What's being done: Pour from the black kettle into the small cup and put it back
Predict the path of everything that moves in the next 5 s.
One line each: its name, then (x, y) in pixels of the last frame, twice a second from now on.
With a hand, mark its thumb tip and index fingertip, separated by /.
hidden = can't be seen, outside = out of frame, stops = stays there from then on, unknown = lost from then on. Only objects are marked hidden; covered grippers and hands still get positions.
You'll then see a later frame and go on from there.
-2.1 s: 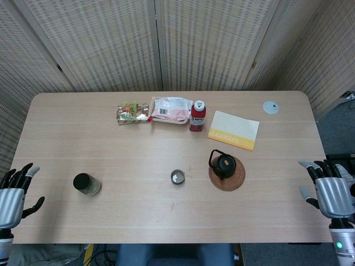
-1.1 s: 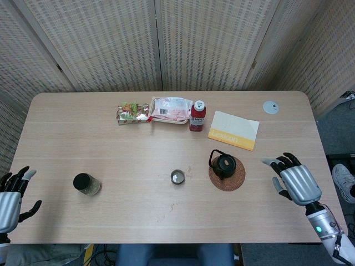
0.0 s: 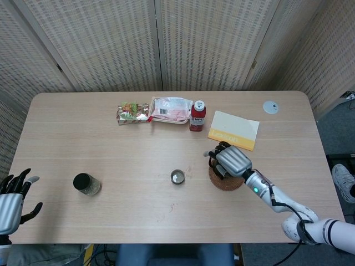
round woven coaster: (227, 173) (227, 173) (227, 173) (227, 173) (227, 173) (227, 173) (227, 173) (226, 174) (223, 176) (221, 178) (221, 178)
left robot hand: (42, 203)/(38, 178) (40, 205)/(37, 181) (38, 206)/(35, 185) (38, 206)/(35, 185) (39, 204)/(37, 183) (40, 205)/(37, 185) (38, 207)/(35, 187) (38, 208)/(35, 188) (39, 208)/(36, 188) (36, 210)/(34, 190) (35, 211)/(33, 192)
right robot hand: (217, 167)/(205, 154) (206, 165)/(194, 154) (206, 162)/(195, 152) (208, 161)/(197, 151) (214, 163)/(202, 152) (232, 173)/(220, 161) (242, 171)/(230, 154) (246, 167)/(236, 153) (244, 174)/(233, 161) (242, 186)/(229, 169) (236, 195)/(226, 175)

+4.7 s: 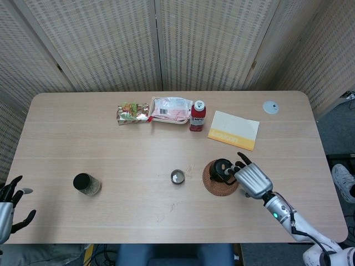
right robot hand: (242, 192)/(226, 172) (231, 198)/(226, 177) (227, 197)/(226, 178) (225, 196)/(227, 179) (225, 197)/(228, 180) (227, 199)/(229, 181) (229, 202)/(232, 183) (228, 200)/(231, 181) (223, 193)/(228, 176) (218, 185)/(225, 170) (214, 177)/(223, 165)

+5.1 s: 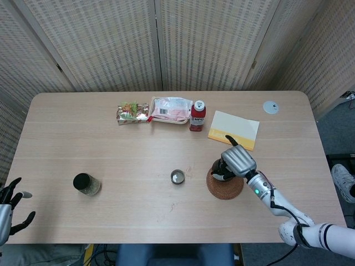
black kettle: (224, 170) (224, 169) (222, 168) (220, 168) (213, 167) (201, 163) (190, 161) (190, 158) (189, 157) stops
left robot hand: (34, 212)/(32, 196) (33, 213)/(30, 197) (34, 213)/(30, 197) (34, 213)/(32, 196) (34, 214)/(30, 197) (33, 215)/(29, 198) (30, 216)/(26, 200) (30, 218)/(26, 201) (30, 219)/(26, 203) stops
right robot hand: (213, 176)/(222, 164) (214, 166)/(222, 163) (214, 161)/(221, 161) (211, 162)/(218, 161) (202, 163)/(209, 161) (189, 162)/(195, 158) (178, 162)/(183, 158) (175, 164)/(178, 158) (172, 167)/(175, 159) (172, 170)/(173, 161) (172, 171)/(173, 162)

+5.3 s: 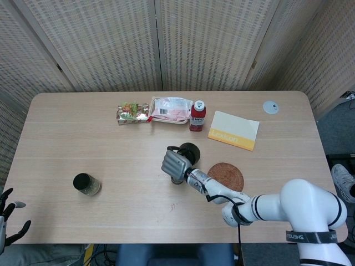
black kettle: (188, 154) (188, 154) (188, 154) (188, 155) (192, 159) (209, 161) (223, 171) (229, 176) (232, 177) (231, 178) (229, 179)
left robot hand: (29, 221)/(25, 205) (29, 221)/(24, 205) (28, 221)/(23, 205) (27, 221)/(22, 205) (29, 220)/(25, 204) (35, 219)/(31, 203) (39, 220)/(36, 203) (41, 220)/(38, 204) (42, 221)/(40, 204) stops
right robot hand: (171, 172)/(172, 162) (171, 172)/(172, 162) (171, 172)/(172, 163) (171, 172)/(172, 162) (175, 168)/(177, 161) (196, 159)/(203, 156) (213, 166)/(220, 163) (218, 173)/(224, 170) (219, 176)/(226, 172) (221, 186)/(226, 175) (220, 189)/(226, 176)

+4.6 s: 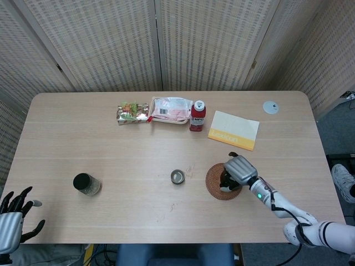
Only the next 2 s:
right robot hand: (221, 188)/(226, 176) (220, 189)/(226, 177) (219, 190)/(225, 176) (221, 191)/(218, 169) (220, 187)/(211, 154)

